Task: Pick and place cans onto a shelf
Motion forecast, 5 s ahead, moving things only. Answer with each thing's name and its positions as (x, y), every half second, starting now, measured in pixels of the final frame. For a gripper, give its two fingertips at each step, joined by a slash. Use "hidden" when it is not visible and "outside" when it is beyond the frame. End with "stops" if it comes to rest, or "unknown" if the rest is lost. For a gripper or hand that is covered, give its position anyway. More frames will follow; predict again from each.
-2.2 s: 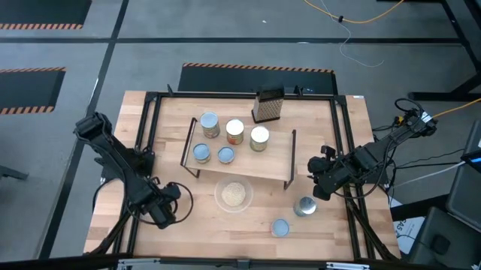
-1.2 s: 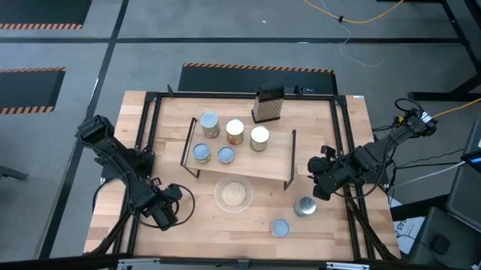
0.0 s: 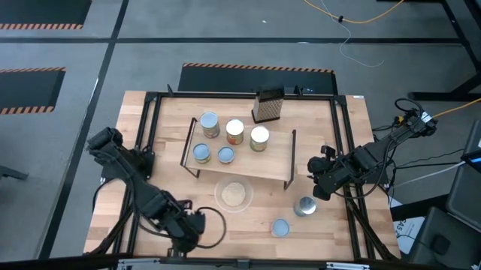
robot's left gripper: (188, 239)/(188, 239) (217, 221)/(217, 221) (235, 191)/(235, 191) (247, 168)/(247, 168) (247, 163)/(247, 163) (247, 163)/(247, 163) (250, 165)/(249, 165) stops

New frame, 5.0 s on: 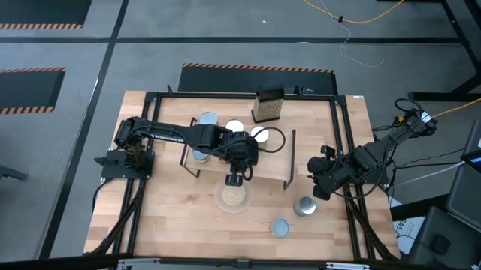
robot's left gripper: (249, 162)/(248, 167) (250, 162)/(249, 167) (240, 159)/(239, 164) (220, 189)/(219, 195) (227, 203)/(225, 209) (228, 203)/(227, 209) (228, 203)/(227, 209) (228, 203)/(227, 209) (228, 203)/(227, 209) (228, 203)/(227, 209) (213, 199)/(210, 205)
robot's right gripper: (308, 177)/(310, 171) (310, 181)/(311, 174) (312, 183)/(312, 177) (311, 198)/(310, 191) (318, 212)/(316, 205) (321, 217)/(318, 210) (322, 212)/(317, 207) (317, 207)/(312, 203) (312, 210)/(312, 210) (308, 217)/(308, 217) (308, 220)/(308, 220)

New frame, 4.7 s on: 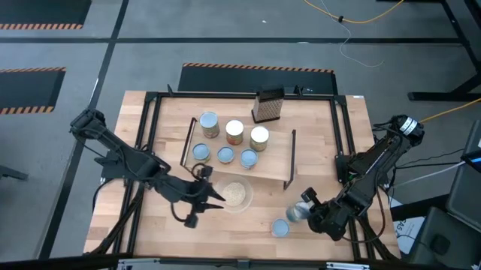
tall can with blue label: (298, 212) (298, 213) (291, 185) (285, 157) (282, 142) (282, 139) (280, 142) stops
robot's left gripper: (226, 202)/(224, 208) (208, 197)/(205, 203) stops
robot's right gripper: (308, 218)/(308, 218) (308, 219)/(308, 219) (306, 206)/(306, 206) (291, 167)/(291, 167) (291, 141)/(291, 141) (288, 141)/(288, 141) (284, 146)/(284, 146) stops

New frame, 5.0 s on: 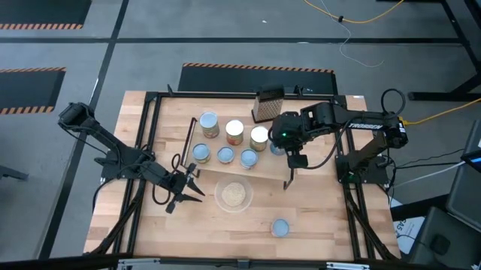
robot's right gripper: (284, 147)/(284, 146) (284, 146)/(284, 145) (284, 147)/(284, 146) (284, 150)/(284, 143) (282, 152)/(281, 143) (291, 204)/(290, 195) (294, 248)/(290, 239) (293, 239)/(288, 232) (292, 237)/(288, 230) (289, 234)/(286, 230) (286, 235)/(286, 234)

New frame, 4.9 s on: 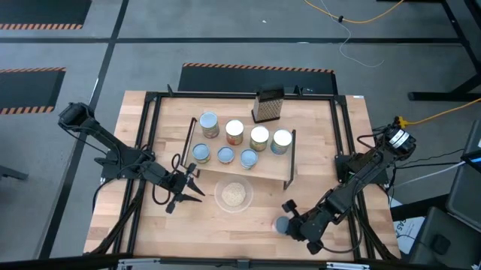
short can with blue-grey lid: (281, 225) (277, 234) (273, 202) (275, 167) stops
robot's right gripper: (287, 234)/(287, 233) (283, 242)/(283, 242) (277, 212)/(277, 212) (276, 174)/(276, 174) (274, 167)/(274, 167) (273, 170)/(273, 170) (274, 171)/(273, 168) (274, 172)/(274, 169) (294, 165)/(293, 162) (308, 165)/(308, 162) (314, 164)/(313, 161)

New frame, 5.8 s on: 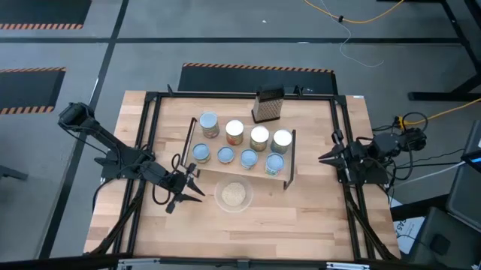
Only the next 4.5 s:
robot's right gripper: (319, 161)/(318, 159) (312, 164)/(311, 162) (306, 160)/(306, 157) (304, 154)/(304, 151) stops

